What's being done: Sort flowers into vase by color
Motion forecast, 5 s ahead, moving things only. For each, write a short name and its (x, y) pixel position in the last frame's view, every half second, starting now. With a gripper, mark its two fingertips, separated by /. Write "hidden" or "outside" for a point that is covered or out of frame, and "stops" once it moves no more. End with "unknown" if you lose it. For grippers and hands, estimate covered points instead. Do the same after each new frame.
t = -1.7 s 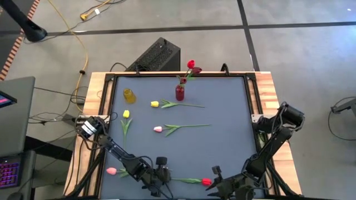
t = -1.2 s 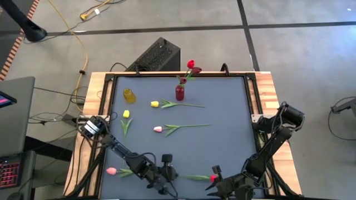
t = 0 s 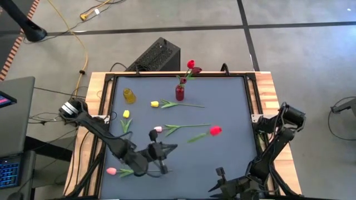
red tulip: (189, 141) (179, 135) (173, 103) (174, 72) (176, 59) (179, 71) (202, 85) (203, 85) (205, 87) (202, 90) (197, 91)
robot's left gripper: (178, 145)/(178, 145) (172, 143)/(172, 143) (173, 107)/(173, 107) (168, 80)/(168, 80) (172, 71)/(172, 71) (177, 79)/(177, 79) (193, 87)/(193, 87) (193, 88)/(193, 88) (193, 87)/(193, 87) (194, 90)/(193, 94) (196, 92)/(194, 100)
robot's right gripper: (211, 197)/(209, 192) (203, 185)/(202, 181) (195, 159)/(195, 154) (198, 141)/(198, 137) (199, 121)/(199, 117) (211, 98)/(212, 93) (200, 96)/(202, 84) (196, 96)/(198, 83) (197, 86)/(198, 85) (197, 89)/(197, 89) (195, 94)/(195, 94)

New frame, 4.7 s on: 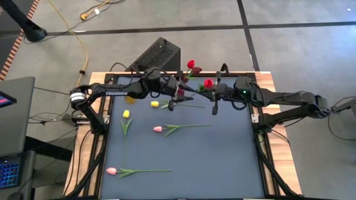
red tulip: (200, 90) (195, 91) (196, 91) (191, 89) (187, 88) (183, 89) (178, 91) (175, 93) (175, 93) (177, 90) (178, 81)
robot's left gripper: (195, 92)/(193, 98) (196, 92)/(195, 99) (195, 94)/(195, 96) (195, 94)/(195, 94) (189, 87)/(189, 87) (180, 96)/(180, 96) (177, 95)/(177, 95) (176, 98)/(176, 98) (177, 98)/(177, 98) (177, 97)/(177, 97) (177, 86)/(177, 86)
robot's right gripper: (196, 92)/(196, 91) (192, 95)/(192, 94) (194, 92)/(194, 91) (193, 98)/(193, 93) (196, 102)/(196, 90) (195, 102)/(195, 91) (181, 94)/(183, 82) (176, 87)/(180, 76) (171, 87)/(175, 76) (172, 81)/(173, 79) (177, 75)/(178, 73)

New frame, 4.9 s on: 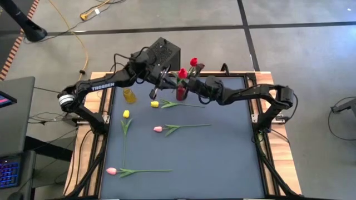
red tulip: (179, 82) (175, 78) (172, 74) (168, 66) (166, 57) (167, 54) (170, 51) (173, 53) (176, 59) (178, 62) (181, 69)
robot's left gripper: (177, 87)/(177, 87) (176, 86)/(176, 86) (171, 81)/(171, 81) (168, 74)/(168, 74) (167, 63)/(167, 63) (170, 51)/(170, 51) (178, 58)/(178, 58) (176, 62)/(176, 62) (180, 68)/(180, 68) (181, 70)/(181, 70) (183, 75)/(183, 75)
robot's right gripper: (176, 75)/(177, 74) (176, 77)/(177, 75) (175, 82)/(179, 74) (178, 85)/(182, 75) (189, 96)/(192, 86) (198, 104)/(201, 94) (207, 104)/(210, 95) stops

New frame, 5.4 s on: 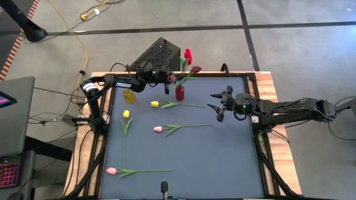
red tulip: (184, 74) (183, 75) (181, 76) (179, 78) (180, 80) stops
robot's left gripper: (183, 77)/(183, 77) (183, 78)/(183, 78) (182, 76)/(182, 80) (178, 82)/(177, 85) (176, 78)/(175, 81) (172, 76)/(171, 79) (167, 73)/(168, 76) (163, 94)/(164, 98) (159, 116)/(160, 120) (138, 128)/(141, 131) (124, 134)/(127, 136)
robot's right gripper: (207, 104)/(211, 96) (207, 104)/(211, 96) (207, 104)/(211, 96) (207, 104)/(211, 96) (207, 105)/(210, 96) (207, 106)/(210, 97) (204, 108)/(207, 99) (202, 111)/(204, 102) (201, 120)/(202, 111) (198, 131)/(198, 121) (192, 131)/(192, 122)

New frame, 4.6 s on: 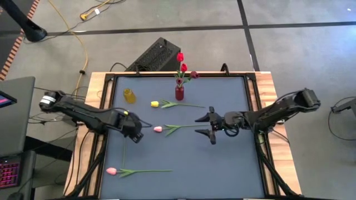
yellow tulip: (125, 137) (125, 137) (125, 137) (138, 128) (142, 106) (125, 76) (124, 70) (125, 70) (127, 75) stops
robot's left gripper: (133, 131)/(136, 134) (124, 134)/(127, 136) (124, 136)/(127, 138) (137, 131)/(137, 131) (142, 107)/(142, 107) (127, 78)/(127, 78) (124, 67)/(124, 67) (126, 71)/(126, 71) (127, 76)/(127, 76) (126, 82)/(128, 83) (132, 95)/(135, 97)

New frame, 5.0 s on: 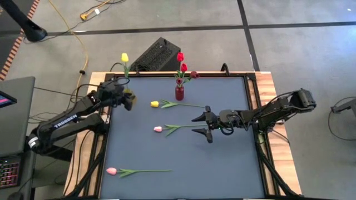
pink tulip: (181, 128) (181, 128) (181, 128) (181, 128) (182, 127) (188, 123) (187, 125) (179, 127) (172, 126) (170, 125) (168, 124)
robot's left gripper: (132, 95)/(135, 97) (142, 107)/(144, 109) (148, 116)/(149, 120) (149, 117)/(150, 121) (149, 118)/(150, 121) (149, 120)/(150, 124) (156, 117)/(156, 121) (167, 123)/(166, 128) (171, 124)/(171, 130) (172, 122)/(172, 127) (172, 121)/(172, 126)
robot's right gripper: (192, 130)/(192, 121) (192, 130)/(192, 121) (191, 134)/(191, 125) (186, 130)/(187, 122) (187, 128)/(187, 127) (190, 125)/(190, 125) (192, 124)/(191, 124) (177, 127)/(177, 127) (174, 127)/(174, 126) (173, 125)/(173, 125) (171, 126)/(171, 125)

